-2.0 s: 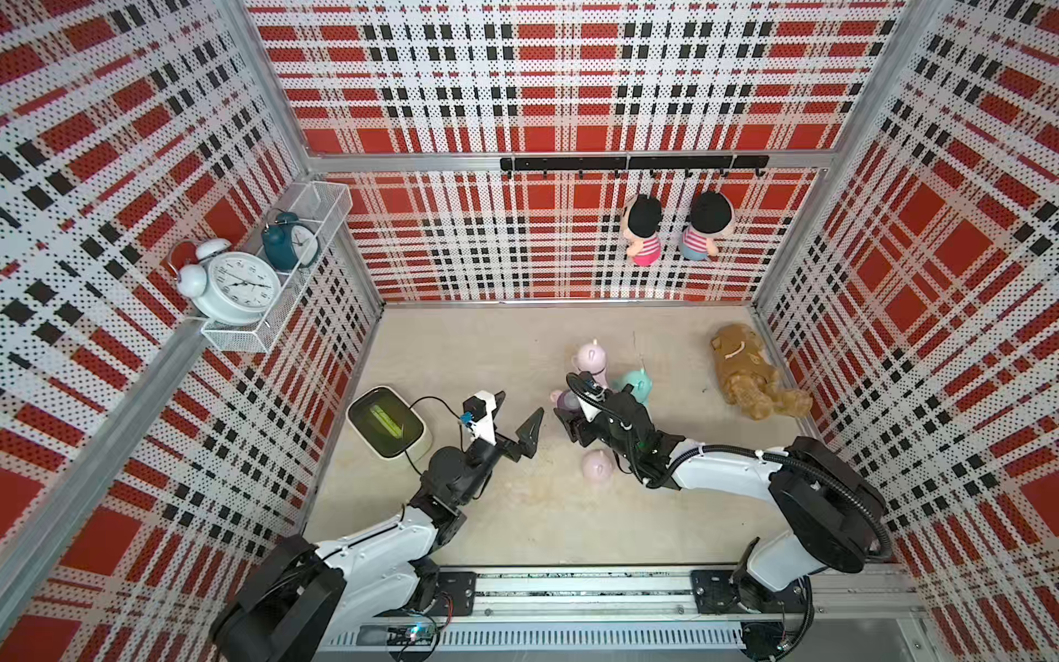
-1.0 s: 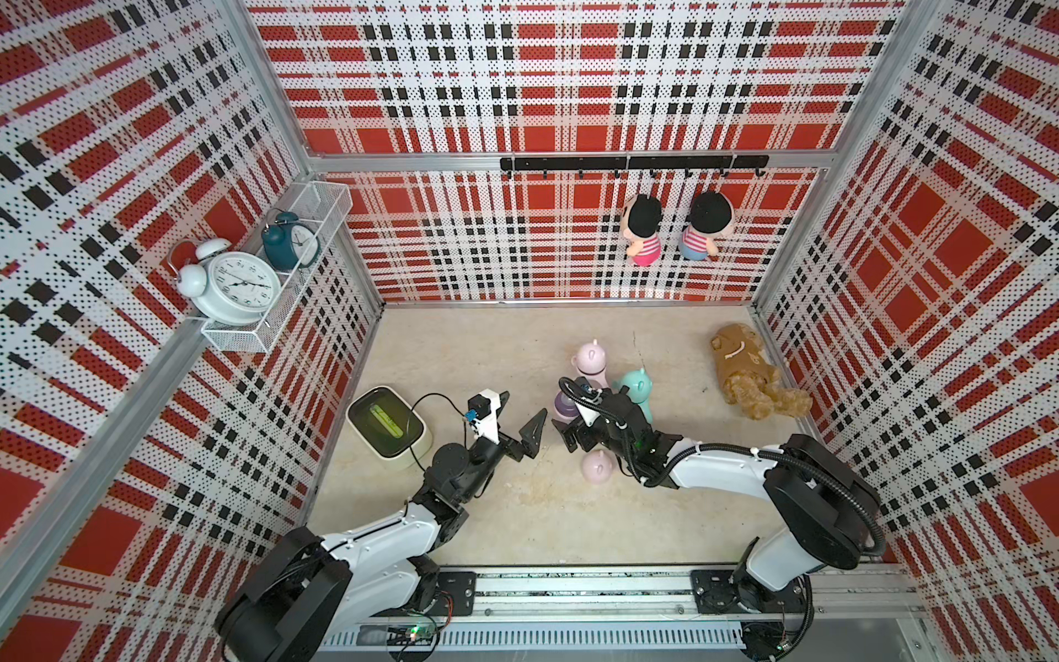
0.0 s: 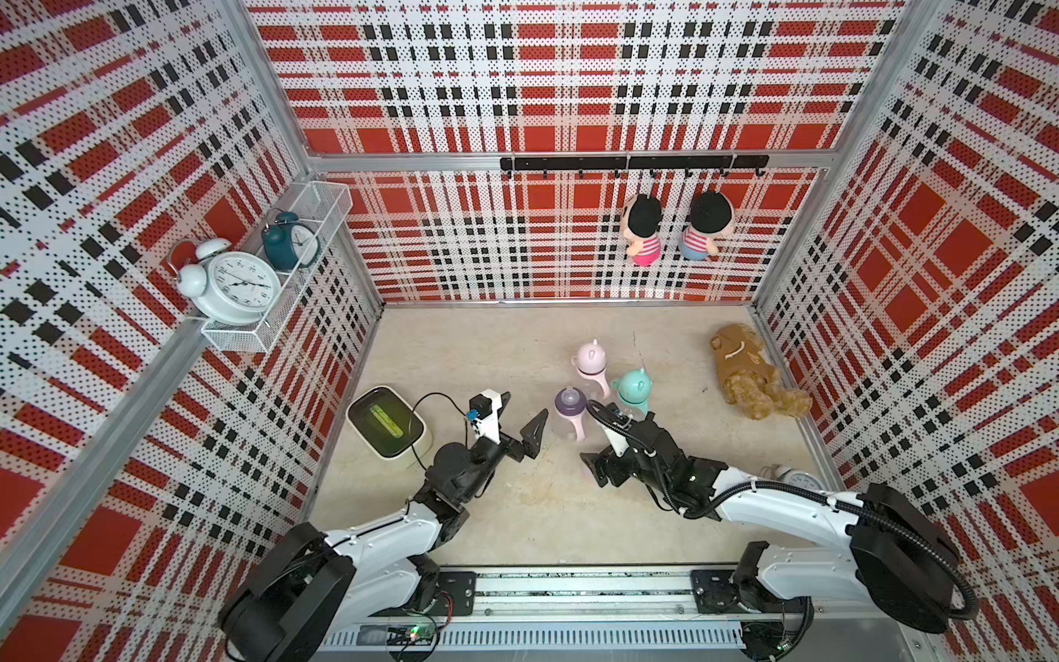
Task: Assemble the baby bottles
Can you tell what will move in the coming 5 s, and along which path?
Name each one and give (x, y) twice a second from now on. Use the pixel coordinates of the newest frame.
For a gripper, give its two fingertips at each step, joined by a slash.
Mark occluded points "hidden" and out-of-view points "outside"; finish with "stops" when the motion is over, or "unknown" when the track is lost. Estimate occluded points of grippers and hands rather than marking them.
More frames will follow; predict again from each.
robot's right gripper: (582, 457)/(612, 433) (582, 469)/(610, 448) (583, 471)/(608, 453) (589, 489)/(613, 471) (584, 487)/(615, 466) (580, 480)/(606, 463) (589, 486)/(615, 469) (594, 496)/(625, 477) stops

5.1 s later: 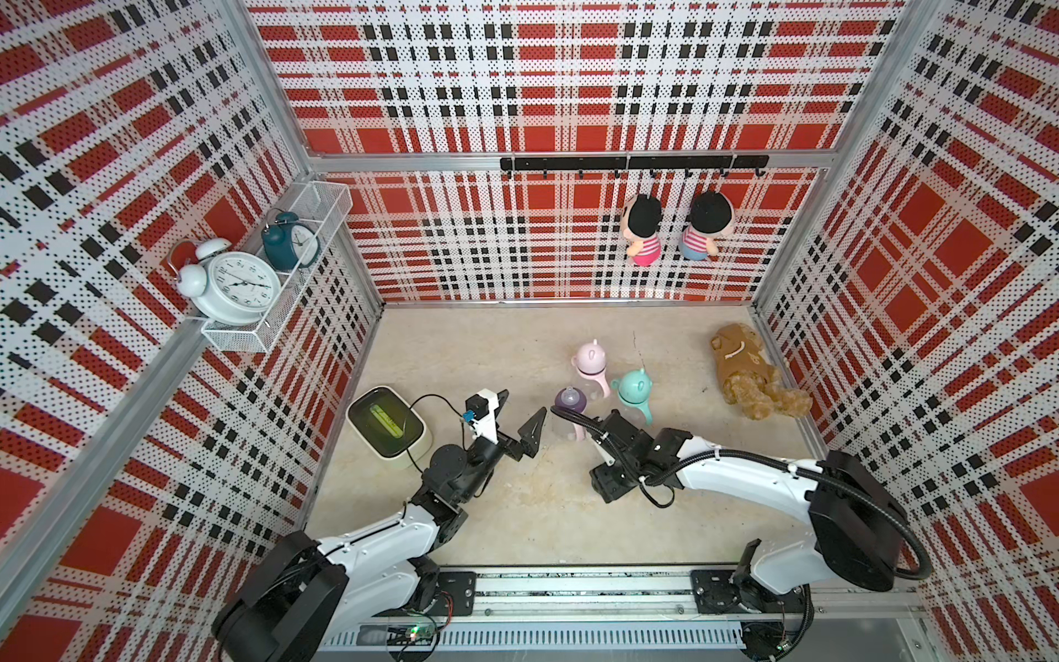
robot's right gripper: (595, 487)/(619, 472) (581, 429)/(608, 414) (570, 393)/(596, 377) (562, 397)/(587, 381) (559, 404)/(584, 386) stops

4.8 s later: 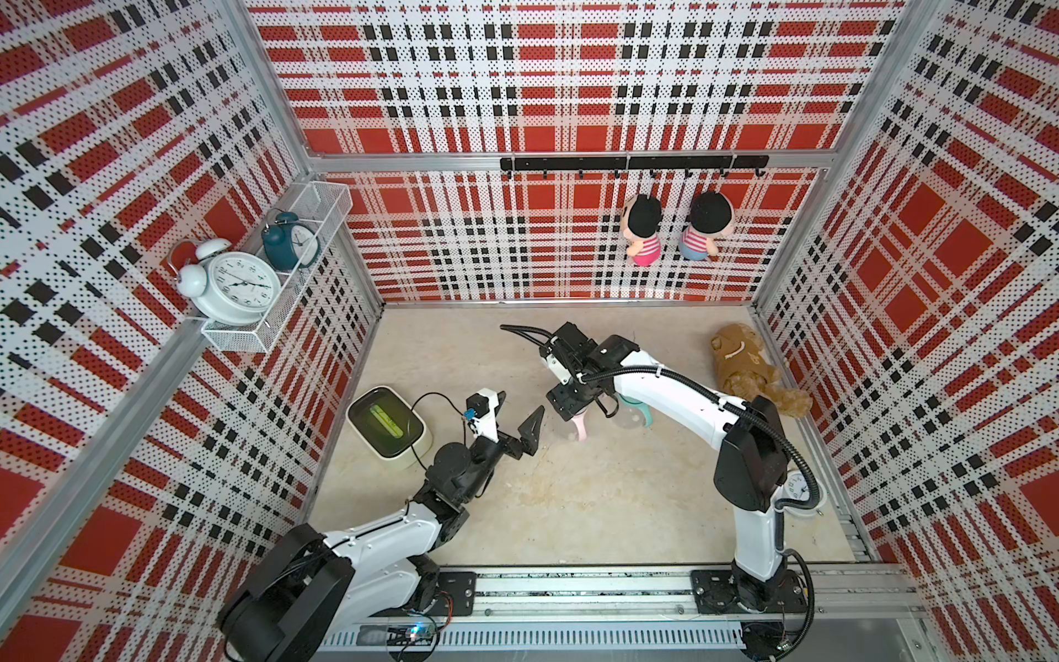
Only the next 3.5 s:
robot's left gripper: (505, 393)/(542, 408) (503, 393)/(540, 407) (485, 370)/(525, 380) (408, 371)/(451, 361) (405, 396)/(446, 388) (402, 395)/(443, 388) (409, 382)/(450, 377) (408, 385)/(450, 378)
robot's right gripper: (558, 408)/(583, 389) (550, 404)/(580, 381) (567, 359)/(606, 336) (686, 330)/(735, 334) (700, 376)/(746, 384) stops

